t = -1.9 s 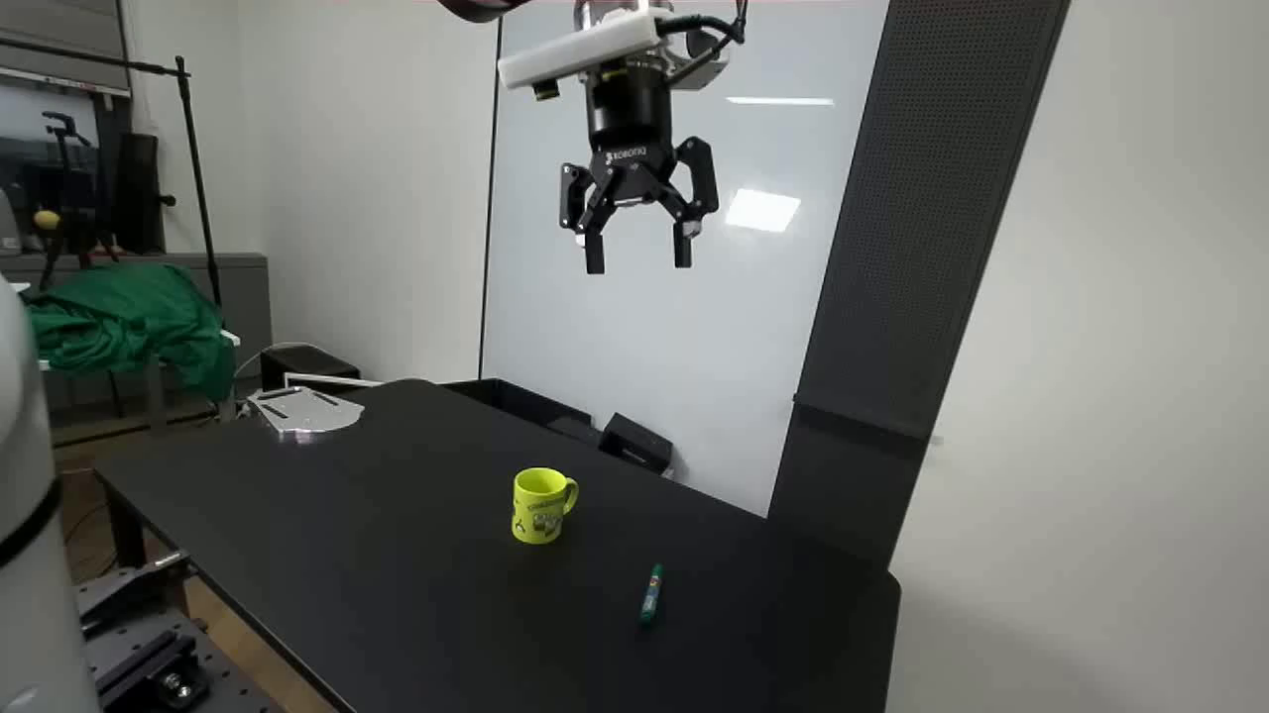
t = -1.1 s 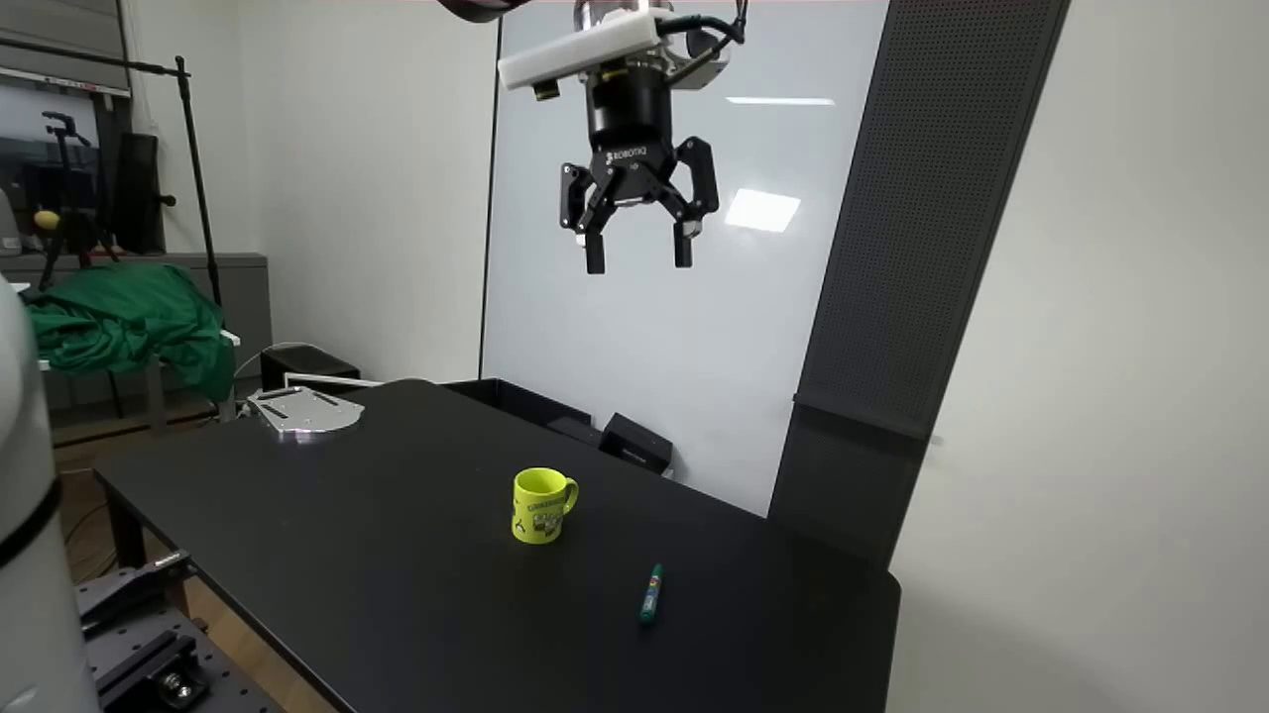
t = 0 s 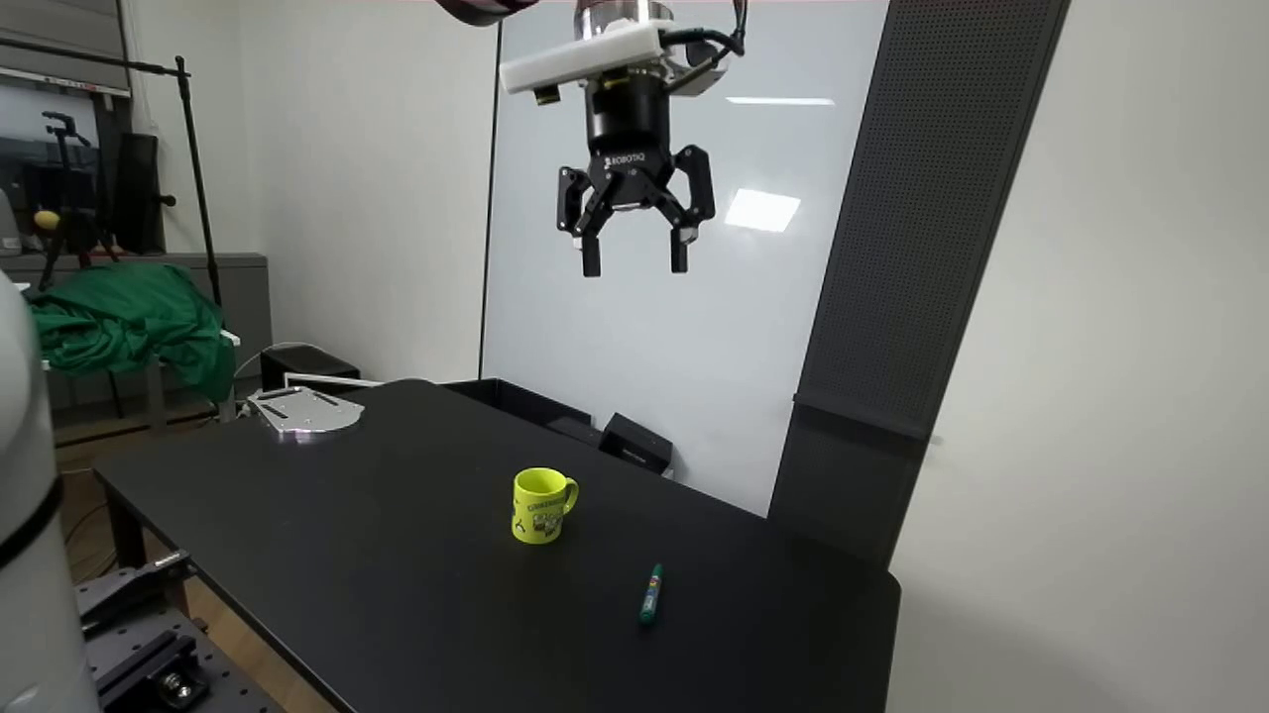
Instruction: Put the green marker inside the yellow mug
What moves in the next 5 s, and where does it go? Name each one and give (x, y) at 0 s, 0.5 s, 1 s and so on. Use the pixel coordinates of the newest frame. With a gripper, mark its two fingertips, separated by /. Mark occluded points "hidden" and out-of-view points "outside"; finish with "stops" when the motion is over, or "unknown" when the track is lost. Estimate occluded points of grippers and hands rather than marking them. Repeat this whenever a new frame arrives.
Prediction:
gripper: (678, 270)/(598, 275) (690, 289)/(612, 287) (711, 311)/(640, 305) (728, 330)/(662, 323) (734, 336)/(670, 329) (737, 337)/(673, 332) (746, 387)/(685, 381) (728, 447)/(669, 437) (723, 454)/(665, 444) (720, 456)/(662, 446) (703, 491)/(648, 481)

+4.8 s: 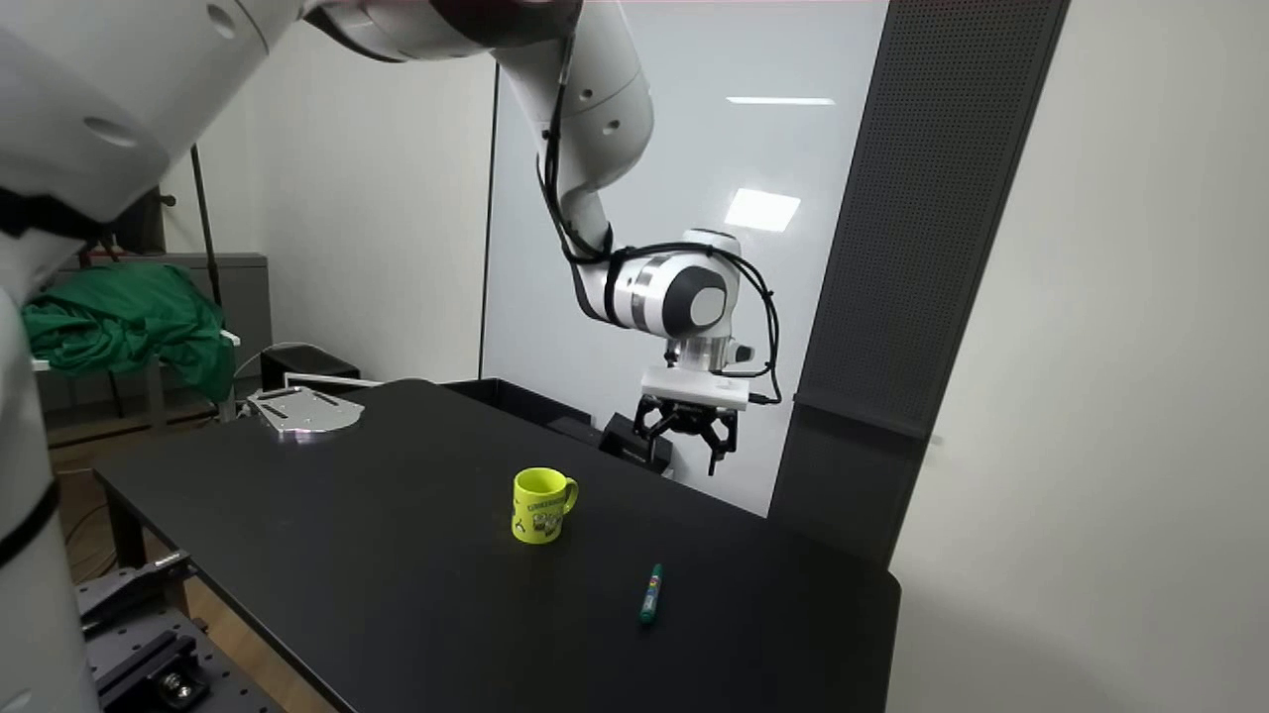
green marker: (652, 594) (652, 594) (653, 594) (654, 594) (651, 592) (640, 587) (634, 586) (640, 585) (656, 558) (658, 496) (624, 456)
gripper: (709, 470)/(653, 461) (696, 527)/(641, 516) (687, 566)/(633, 553) (675, 580)/(641, 572) (679, 572)/(673, 570) (677, 572)/(647, 564) (665, 585)/(628, 573) (650, 583)/(637, 578) (669, 561)/(656, 556) (672, 496)/(659, 492) (631, 457)/(619, 454)

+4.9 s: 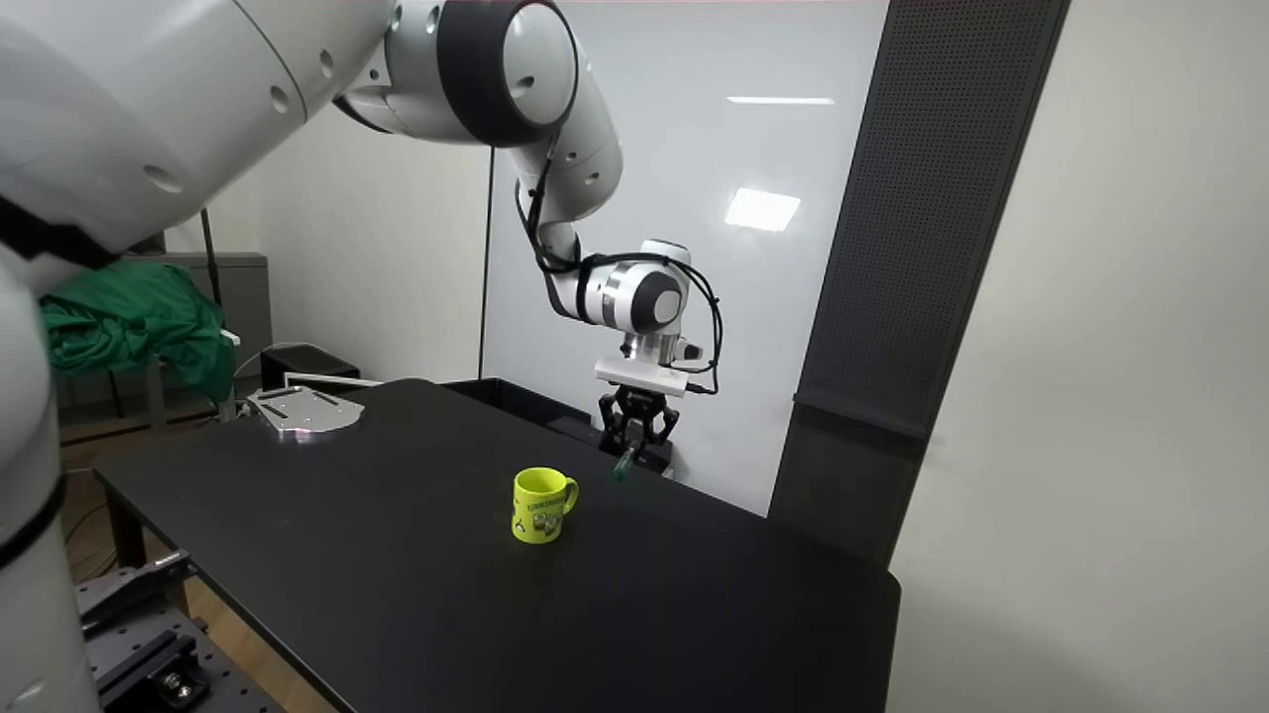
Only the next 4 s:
green marker: (629, 458) (595, 449) (575, 440) (567, 438) (555, 442) (549, 451) (549, 468) (547, 484) (546, 491)
gripper: (638, 460)/(625, 457) (595, 446)/(582, 443) (585, 443)/(573, 440) (576, 435)/(565, 433) (563, 434)/(552, 431) (563, 440)/(551, 436) (565, 454)/(553, 450) (571, 468)/(548, 461) (583, 464)/(538, 450)

